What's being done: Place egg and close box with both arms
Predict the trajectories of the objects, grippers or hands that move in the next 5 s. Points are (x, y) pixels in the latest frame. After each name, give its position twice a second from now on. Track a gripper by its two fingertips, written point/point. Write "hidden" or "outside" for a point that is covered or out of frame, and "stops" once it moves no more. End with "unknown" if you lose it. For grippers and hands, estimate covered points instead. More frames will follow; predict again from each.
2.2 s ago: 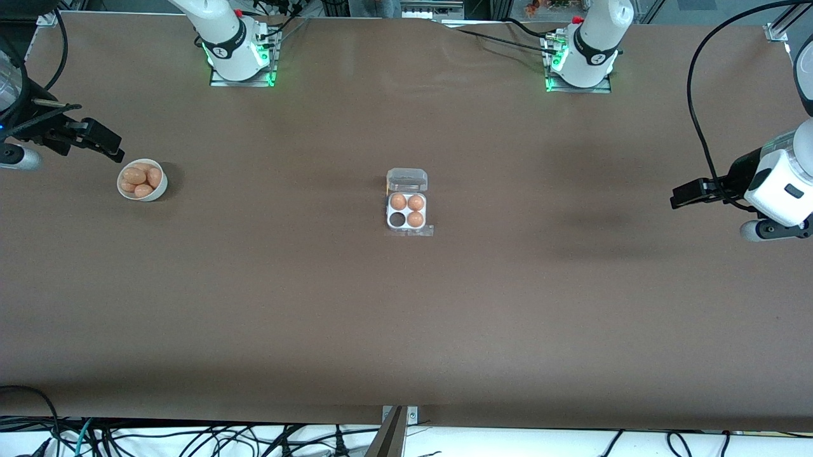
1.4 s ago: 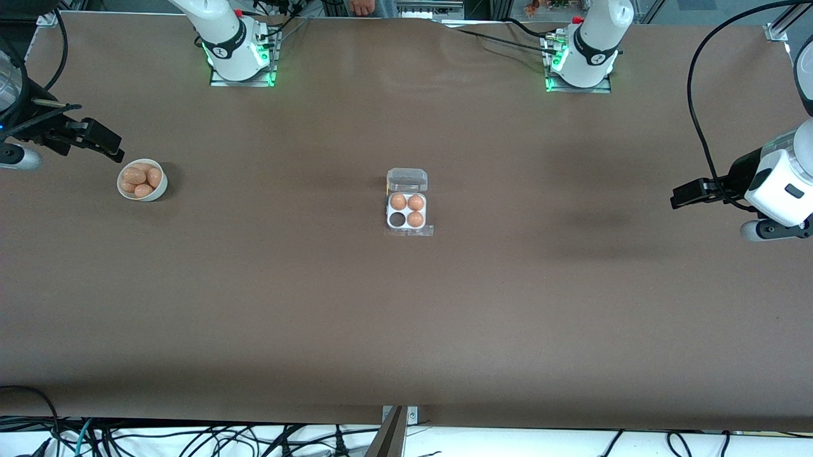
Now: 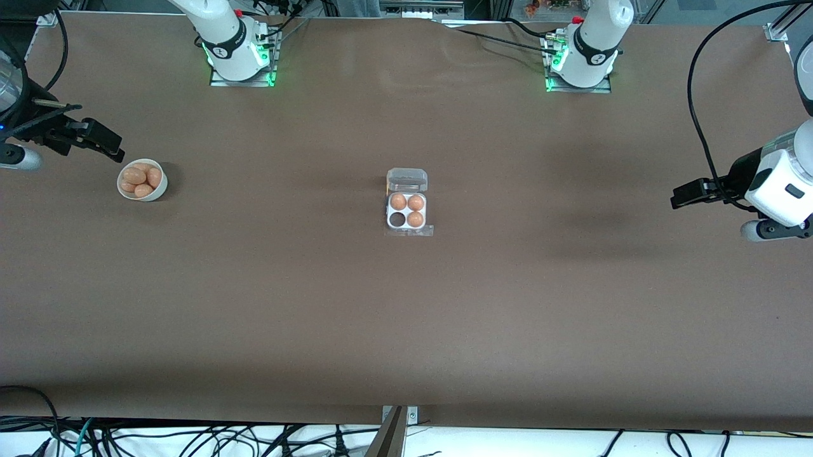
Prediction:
brown egg: (135, 176) (135, 176) (135, 176) (135, 176) (135, 176) (135, 176) (135, 176) (134, 176) (139, 182) (187, 199) (292, 213)
robot's right gripper: (70, 152)/(120, 158) (73, 158)/(122, 162) (79, 178)/(121, 180) (94, 184)/(129, 183) (107, 176)/(141, 175) (113, 177)/(146, 175) (121, 177)/(144, 176) (124, 177)/(141, 177) (115, 181)/(132, 180) (169, 205)/(188, 205) (274, 213)/(291, 216)

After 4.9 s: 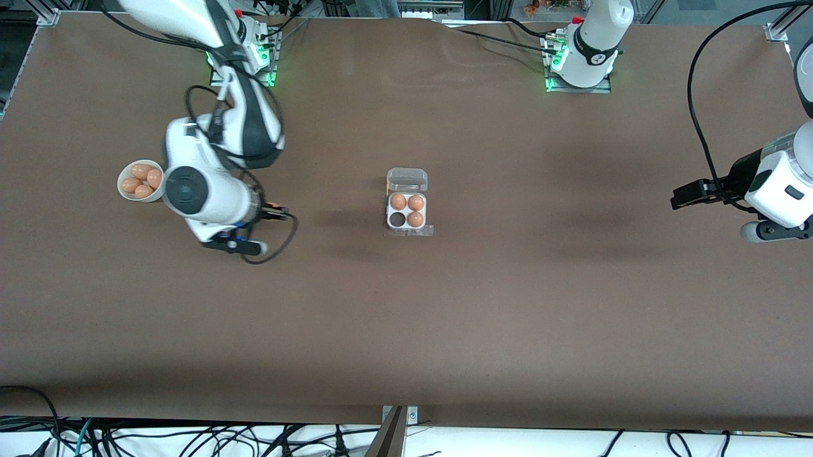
brown egg: (280, 212) (366, 221) (399, 217) stops
robot's left gripper: (674, 204)/(721, 198) (674, 204)/(721, 198) (677, 204)/(724, 198) (677, 204)/(723, 199) (668, 198)/(689, 196) (606, 181)/(612, 181) (524, 165)/(525, 165) (461, 152)/(461, 152) (431, 135)/(432, 135) (409, 141)/(410, 141) (416, 178)/(417, 178)
robot's right gripper: (258, 212)/(276, 215) (337, 218)/(354, 223) (379, 213)/(395, 218) (388, 210)/(404, 215) (383, 208)/(408, 217) (368, 220)/(400, 232) (316, 251)/(349, 264) (237, 265)/(271, 277) (163, 240)/(203, 246) (85, 161)/(130, 169) (51, 138)/(101, 144)

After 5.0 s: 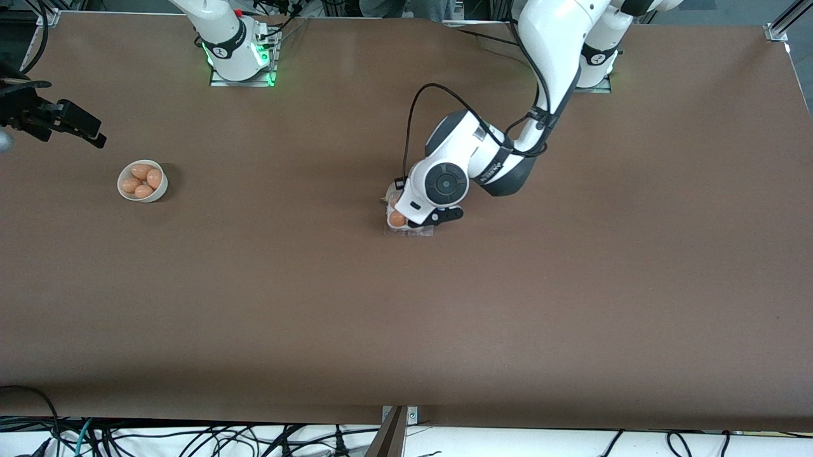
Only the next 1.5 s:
robot's left gripper: (416, 178)/(417, 178) (462, 213)/(478, 208) (570, 223)/(616, 208) (681, 219)/(730, 206)

